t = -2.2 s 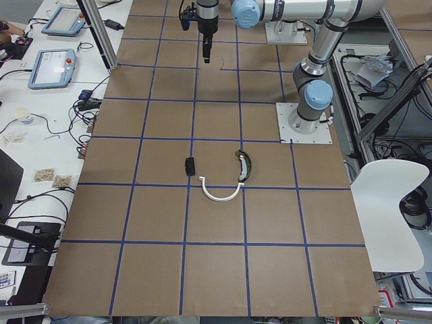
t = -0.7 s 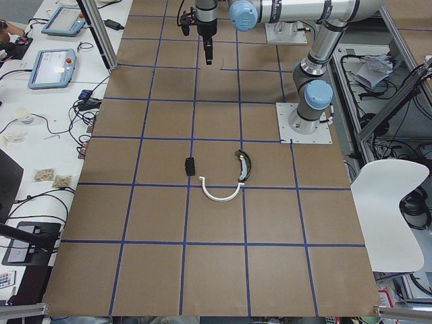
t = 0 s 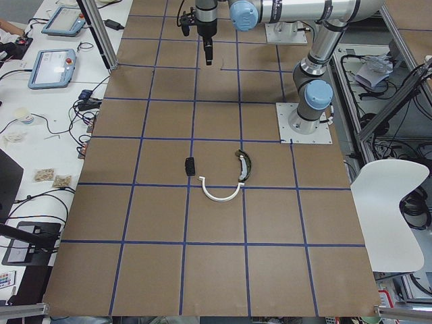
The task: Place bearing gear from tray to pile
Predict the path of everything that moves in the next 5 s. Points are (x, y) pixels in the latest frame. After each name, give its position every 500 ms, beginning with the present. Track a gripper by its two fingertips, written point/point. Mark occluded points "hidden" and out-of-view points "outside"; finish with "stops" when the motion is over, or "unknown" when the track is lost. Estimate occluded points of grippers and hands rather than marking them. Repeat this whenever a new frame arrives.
robot's left gripper: (209, 66)/(207, 52) (209, 66)/(207, 52) (209, 66)/(207, 52) (209, 66)/(207, 52) (209, 66)/(207, 52) (207, 68)/(206, 54) (201, 71)/(203, 58) (191, 73)/(193, 59) (185, 73)/(188, 60) (186, 74)/(190, 63) (189, 76)/(193, 65)
robot's right gripper: outside outside outside (199, 11)/(196, 9) (194, 39)/(192, 37) (195, 48)/(192, 45) (196, 42)/(190, 33) (202, 2)/outside outside outside outside

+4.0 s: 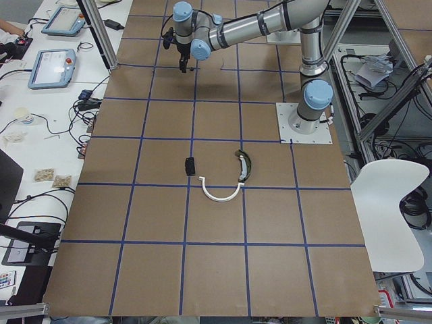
small black bearing gear: (192, 69) (192, 69) (192, 69) (192, 69) (191, 68) (188, 88) (186, 112) (190, 138) (205, 164) (211, 171) (213, 171)
robot's left gripper: (185, 73)/(188, 60) (186, 75)/(190, 63) (189, 76)/(194, 65) (190, 75)/(193, 67) (191, 71)/(192, 68) (180, 80)/(181, 76) (178, 107)/(179, 103) (193, 142)/(193, 138) (209, 166)/(209, 162) (213, 172)/(213, 167) (215, 174)/(215, 162)

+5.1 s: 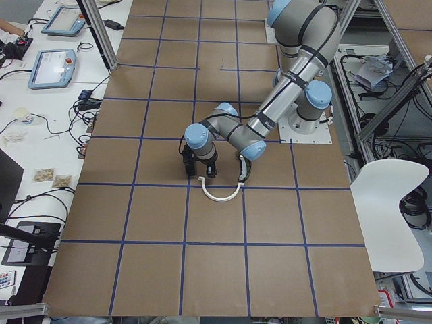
robot's left gripper: (215, 173)/(215, 160) (198, 154)/(200, 136) (185, 117)/(187, 101) (184, 103)/(186, 88) (184, 88)/(187, 74) (192, 79)/(196, 67) (197, 81)/(201, 69) (200, 87)/(204, 76) (201, 87)/(205, 76) (202, 87)/(205, 79) (203, 85)/(205, 82)
robot's right gripper: outside (201, 40)/(202, 38) (203, 61)/(203, 58) (200, 56)/(202, 48) (200, 15)/(201, 5) outside outside outside outside outside outside

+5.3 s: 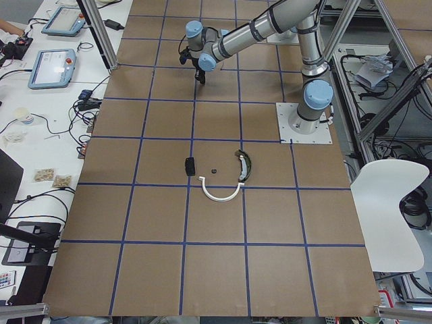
small black bearing gear: (203, 81) (193, 94) (190, 112) (201, 136) (211, 160) (214, 165) stops
robot's left gripper: (202, 84)/(203, 81) (192, 86)/(193, 83) (189, 119)/(190, 116) (203, 154)/(204, 149) (213, 165)/(213, 160) (216, 168)/(216, 163) (216, 169)/(216, 164) (213, 171)/(212, 156) (204, 138)/(204, 120) (206, 83)/(205, 66) (208, 65)/(208, 51)

